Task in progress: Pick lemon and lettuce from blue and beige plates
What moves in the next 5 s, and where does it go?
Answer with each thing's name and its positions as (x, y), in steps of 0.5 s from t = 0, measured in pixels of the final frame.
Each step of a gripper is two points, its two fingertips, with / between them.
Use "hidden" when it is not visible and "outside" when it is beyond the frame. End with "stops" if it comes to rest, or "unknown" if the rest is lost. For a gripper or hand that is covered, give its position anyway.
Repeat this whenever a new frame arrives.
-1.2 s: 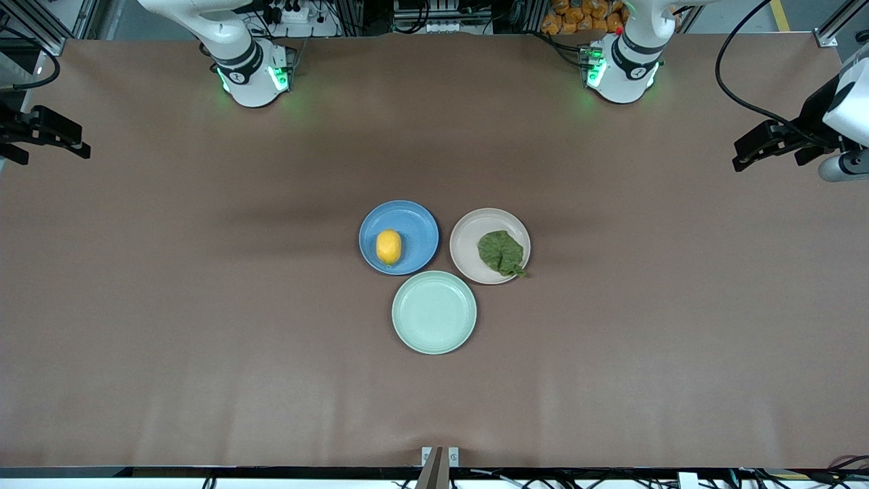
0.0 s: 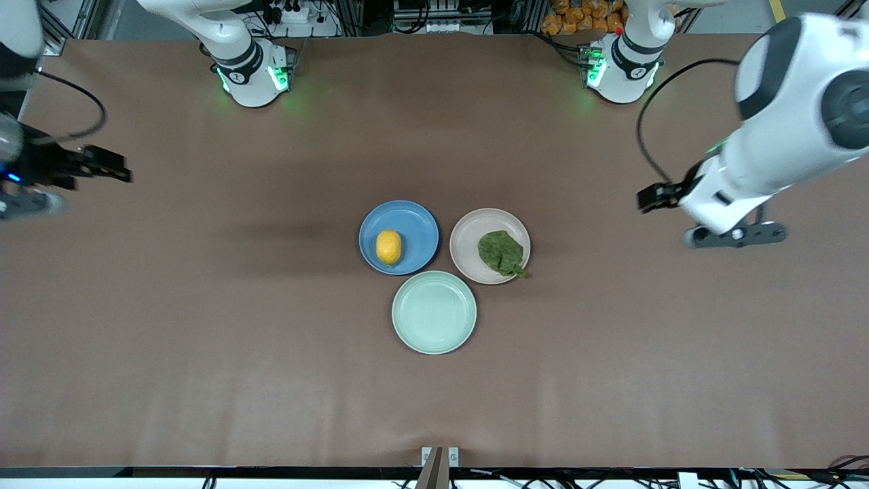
yellow lemon: (388, 247) (388, 247) (388, 247) (388, 247) (388, 247) (388, 247) (388, 247) (388, 247) (349, 253) (303, 261) (231, 264)
green lettuce leaf: (502, 253) (502, 253) (502, 253) (502, 253) (502, 253) (502, 253) (502, 253) (499, 255) (549, 267) (609, 281) (616, 283)
robot's left gripper: (646, 210)/(696, 206) (580, 235)/(625, 225) (523, 248)/(562, 235) (494, 257)/(528, 242) (488, 263)/(521, 250) (492, 263)/(517, 253) (496, 262)/(511, 256) (498, 264)/(498, 264) (516, 278)/(517, 278) (613, 289)/(614, 289) (618, 289)/(619, 289)
robot's right gripper: (80, 185)/(130, 177) (176, 242)/(220, 233) (282, 262)/(322, 260) (341, 262)/(378, 263) (359, 254)/(394, 255) (370, 247)/(404, 249) (371, 248)/(403, 248) (379, 249)/(400, 249) (363, 250)/(386, 251) (297, 254)/(321, 253) (221, 259)/(246, 255)

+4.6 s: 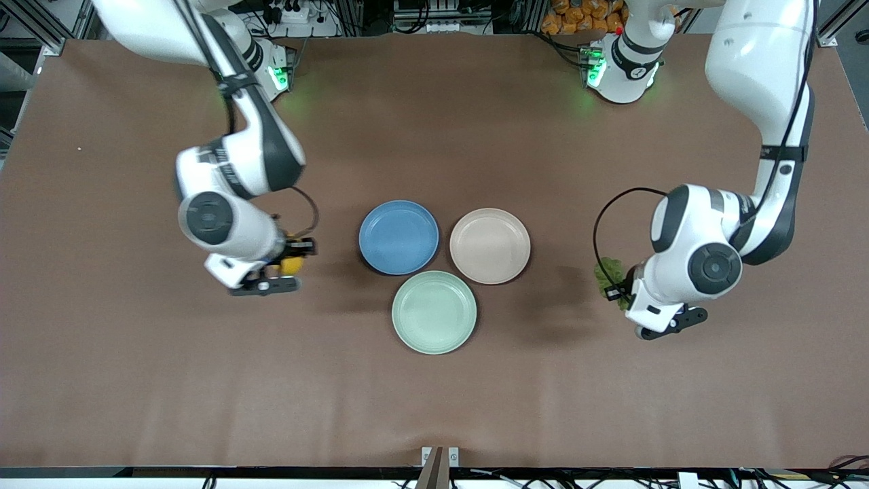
yellow lemon: (288, 262) (219, 265) (202, 269) (215, 272) (224, 274) stops
robot's left gripper: (621, 288)/(622, 288) (619, 290)/(620, 289) (617, 299)/(642, 288) (627, 306)/(663, 290) (637, 273)/(682, 260) (665, 237)/(716, 226) (702, 220)/(756, 211) (727, 197)/(783, 187) (734, 196)/(790, 185) (733, 195)/(790, 185) (730, 188)/(788, 182)
robot's right gripper: (278, 256)/(303, 253) (209, 261)/(234, 257) (197, 267)/(221, 263) (207, 271)/(230, 266) (218, 278)/(239, 274) (208, 281)/(244, 274) (188, 288)/(228, 279) (139, 262)/(184, 254) (92, 214)/(139, 208) (67, 177)/(115, 171) (59, 157)/(107, 152)

